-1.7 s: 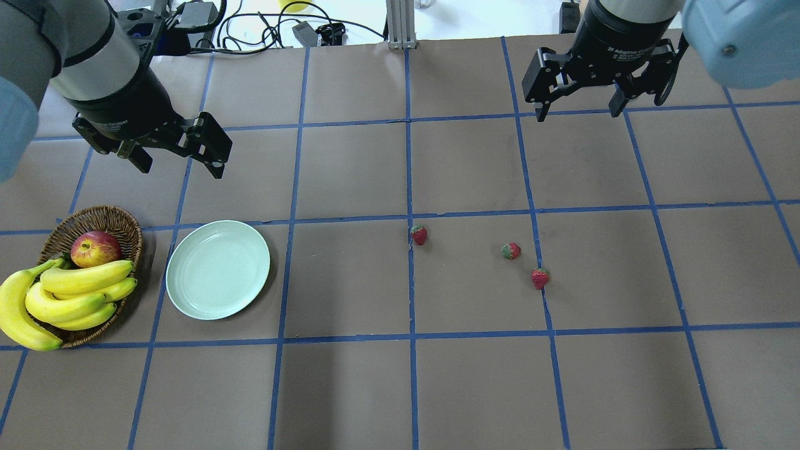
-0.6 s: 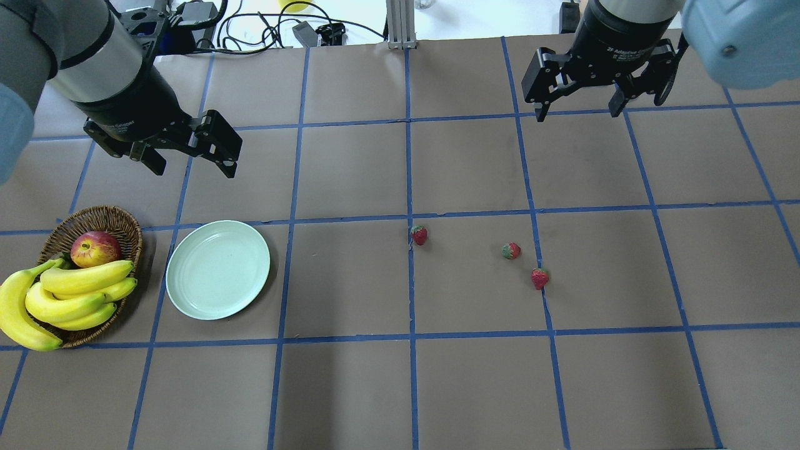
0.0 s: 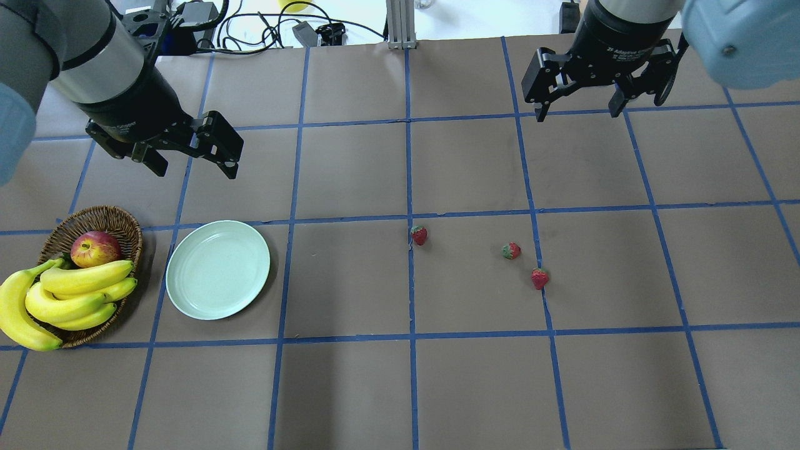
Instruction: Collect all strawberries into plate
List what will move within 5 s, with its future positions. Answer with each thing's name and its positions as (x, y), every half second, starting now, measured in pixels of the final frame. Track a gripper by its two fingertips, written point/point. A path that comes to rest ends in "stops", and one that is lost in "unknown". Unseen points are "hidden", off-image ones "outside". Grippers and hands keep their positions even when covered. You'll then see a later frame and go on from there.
red strawberry: (419, 235) (419, 235) (419, 235) (419, 235) (419, 235) (419, 235) (419, 235) (419, 235) (414, 234) (408, 234) (401, 233)
robot's left gripper: (169, 172)/(233, 173) (168, 172)/(232, 174) (167, 172)/(231, 174) (166, 173)/(230, 175) (166, 173)/(231, 175) (168, 174)/(232, 176) (169, 175)/(233, 177) (170, 176)/(233, 178) (172, 182)/(235, 184) (174, 189)/(237, 191) (175, 193)/(238, 195)
robot's right gripper: (539, 114)/(607, 110) (539, 115)/(607, 110) (540, 114)/(608, 109) (538, 114)/(606, 109) (534, 105)/(602, 100) (523, 109)/(588, 109) (441, 140)/(493, 147) (403, 187)/(447, 197) (398, 227)/(438, 236) (402, 233)/(429, 239) (398, 230)/(413, 234)

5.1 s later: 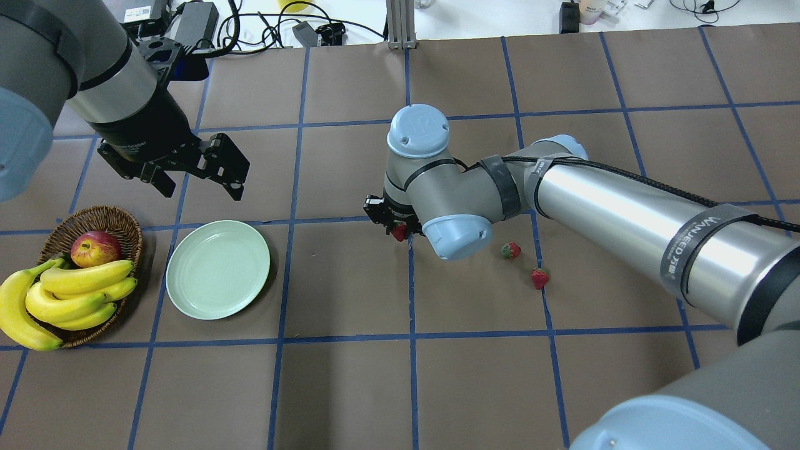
red strawberry: (400, 233) (348, 250) (340, 264) (329, 265) stops
red strawberry: (511, 251) (511, 251) hidden hidden (511, 251) (511, 251) (511, 251) (508, 251) (504, 249) (474, 246) (413, 244)
robot's right gripper: (390, 231)/(405, 235) (340, 247)/(355, 252) (330, 255)/(351, 263) (335, 241)/(380, 251) (401, 217)/(448, 220) (456, 233)/(499, 226) (481, 250)/(522, 245) (481, 252)/(520, 254) (491, 253)/(511, 254) (481, 243)/(497, 246) (398, 251)/(413, 256)

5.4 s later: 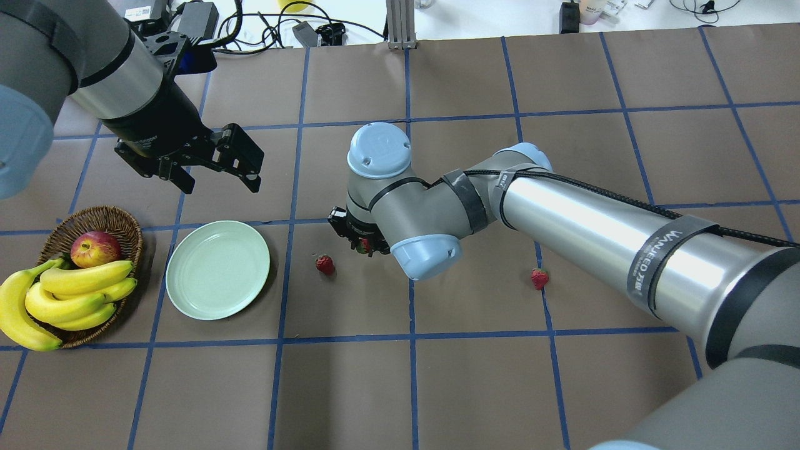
red strawberry: (540, 278) (540, 278) (540, 278) (540, 278) (540, 278) (540, 278) (539, 276) (506, 266) (453, 255) (419, 257) (389, 257)
robot's left gripper: (196, 189)/(257, 187) (195, 193)/(255, 191) (194, 196)/(254, 194) (194, 195)/(254, 192) (188, 197)/(248, 195) (166, 198)/(229, 199) (162, 200)/(226, 200) (170, 186)/(233, 183) stops
robot's right gripper: (358, 246)/(373, 252) (351, 246)/(371, 254) (366, 235)/(401, 242) (452, 223)/(489, 227) (508, 259)/(543, 261) (524, 275)/(558, 277) (522, 276)/(549, 278) (514, 266)/(530, 269) (424, 249)/(439, 254) (382, 253)/(396, 259) (373, 236)/(414, 248)

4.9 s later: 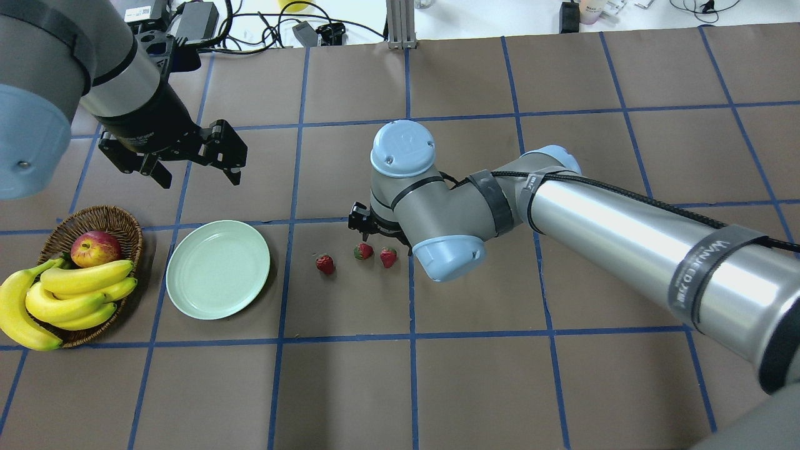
red strawberry: (325, 265) (325, 265) (325, 265) (325, 265) (325, 265) (325, 265) (325, 265) (325, 265) (308, 245) (277, 229) (240, 249)
robot's left gripper: (174, 184)/(236, 180) (168, 186)/(232, 183) (183, 191)/(243, 184) (238, 226)/(290, 209) (280, 256)/(324, 233) (299, 268)/(341, 248) (303, 276)/(343, 257) (310, 277)/(341, 262) (315, 253)/(329, 247) (270, 231)/(286, 228) (236, 256)/(252, 254)
robot's right gripper: (372, 239)/(410, 251) (411, 202)/(463, 209) (438, 137)/(503, 137) (521, 113)/(594, 112) (541, 150)/(614, 149) (543, 128)/(614, 124) (538, 95)/(606, 86) (541, 94)/(609, 86) (543, 114)/(613, 109) (542, 123)/(611, 118) (543, 123)/(612, 119)

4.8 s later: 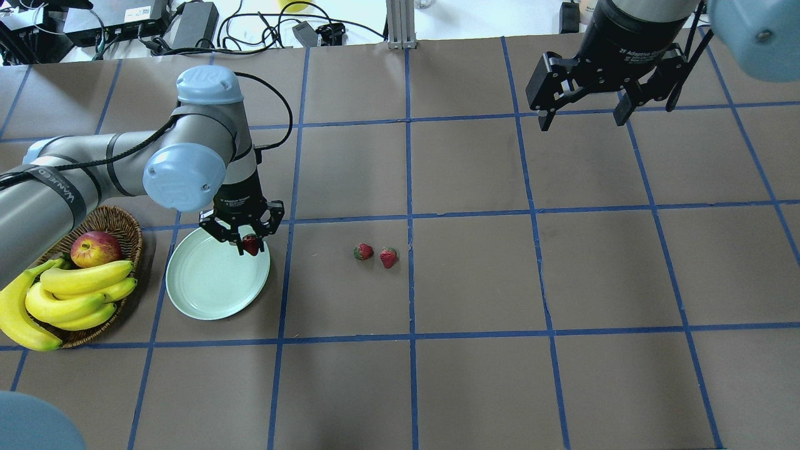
red strawberry: (250, 245) (225, 256) stops
robot's left gripper: (246, 249)/(263, 246) (219, 261)/(235, 259) (197, 260)/(236, 257) (200, 229)/(250, 223) (237, 221)/(286, 211) (278, 232)/(324, 213) (306, 241)/(347, 217) (327, 256)/(363, 229) (335, 265)/(369, 238) (343, 270)/(375, 243) (351, 269)/(371, 252)

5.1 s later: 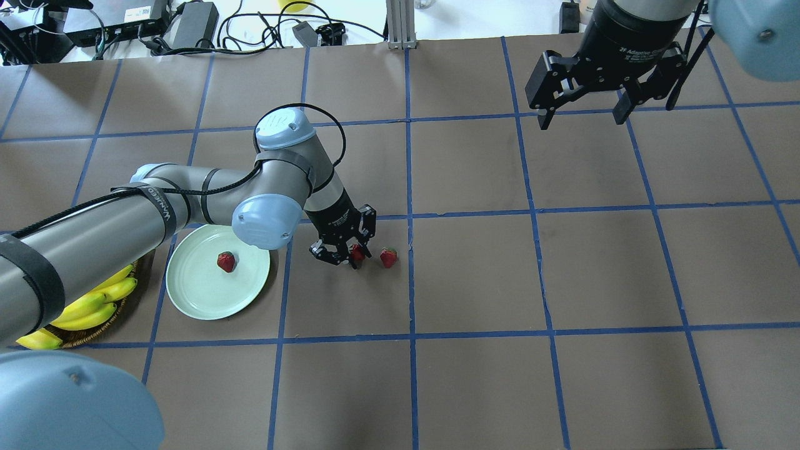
red strawberry: (356, 254) (333, 237) (283, 231) (229, 238) (201, 246) (193, 254) (190, 264) stops
robot's left gripper: (353, 267)/(368, 254) (333, 252)/(344, 244) (283, 239)/(296, 232) (222, 251)/(238, 247) (196, 258)/(212, 255) (192, 262)/(207, 260) (184, 263)/(217, 258) (219, 250)/(267, 237) (297, 233)/(340, 213) (323, 240)/(367, 222) (343, 249)/(385, 234)

